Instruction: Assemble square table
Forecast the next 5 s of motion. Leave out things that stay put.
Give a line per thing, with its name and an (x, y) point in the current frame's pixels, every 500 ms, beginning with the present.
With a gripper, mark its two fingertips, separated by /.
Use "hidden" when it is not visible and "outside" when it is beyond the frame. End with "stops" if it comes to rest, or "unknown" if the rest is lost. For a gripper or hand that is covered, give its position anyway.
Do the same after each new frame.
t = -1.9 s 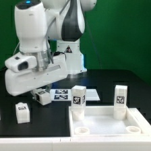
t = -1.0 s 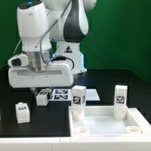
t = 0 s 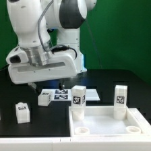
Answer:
white table leg: (45, 98) (45, 98) (45, 98) (45, 98) (45, 98) (45, 98) (46, 98) (45, 92) (43, 83) (48, 74) (52, 77)
gripper: (40, 92)/(59, 89) (37, 94)/(57, 90) (33, 91)/(53, 90) (34, 91)/(54, 90) (37, 93)/(56, 94) (34, 96)/(52, 97) (39, 96)/(49, 97) (40, 89)/(48, 88) (36, 79)/(45, 78) (41, 69)/(53, 67) (48, 68)/(61, 66)

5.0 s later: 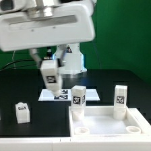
white table leg: (52, 77) (96, 80) (104, 84) (117, 88) (128, 94) (134, 100) (135, 108) (136, 110) (135, 114) (134, 115) (133, 115)
gripper: (48, 68)/(61, 66) (85, 70)/(98, 69) (108, 76)/(122, 74) (111, 77)/(124, 76) (122, 83)/(135, 82) (126, 89)/(139, 88) (127, 97)/(139, 96) (128, 98)/(140, 96) (126, 104)/(138, 103) (126, 105)/(139, 103) (119, 104)/(148, 100)

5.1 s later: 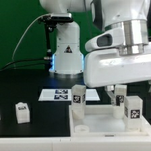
gripper: (120, 105)/(148, 100) (124, 106)/outside (129, 105)/(144, 105) (130, 106)/(142, 108) (131, 107)/(142, 109) (123, 107)/outside (121, 110)/(148, 105) (128, 108)/(141, 107) (128, 107)/(141, 108) (129, 107)/(140, 110) (118, 109)/(149, 108)

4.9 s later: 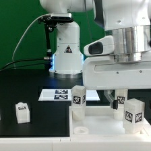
gripper: (118, 108)/(149, 108) (122, 110)/(150, 106) (130, 109)/(146, 107) (128, 108)/(142, 109) (131, 107)/(140, 110) (124, 107)/(148, 109) (118, 108)/(150, 106) (124, 109)/(150, 105) (130, 107)/(144, 107) (129, 106)/(141, 108) (129, 105)/(138, 108)

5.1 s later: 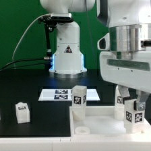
gripper: (129, 105)/(137, 108) (135, 105)/(134, 109) (134, 104)/(132, 108) (125, 90)/(124, 97) (120, 89)/(122, 96) (92, 85)/(101, 89) (66, 88)/(86, 89) (47, 93)/(73, 92) (26, 102)/(54, 101) (13, 107)/(42, 104) (15, 107)/(43, 104)

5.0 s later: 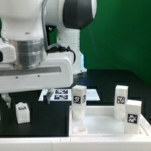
white table leg: (23, 113) (23, 113) (23, 113) (23, 113) (23, 113) (23, 113) (21, 108) (20, 101) (18, 95) (44, 86) (61, 89)
gripper: (15, 107)/(43, 104) (14, 104)/(41, 102) (12, 106)/(39, 103) (8, 100)/(35, 97) (7, 104)/(33, 102) (10, 113)/(35, 112) (13, 113)/(30, 112) (23, 91)/(34, 91) (11, 92)/(24, 91) (31, 73)/(45, 73) (52, 78)/(66, 78)

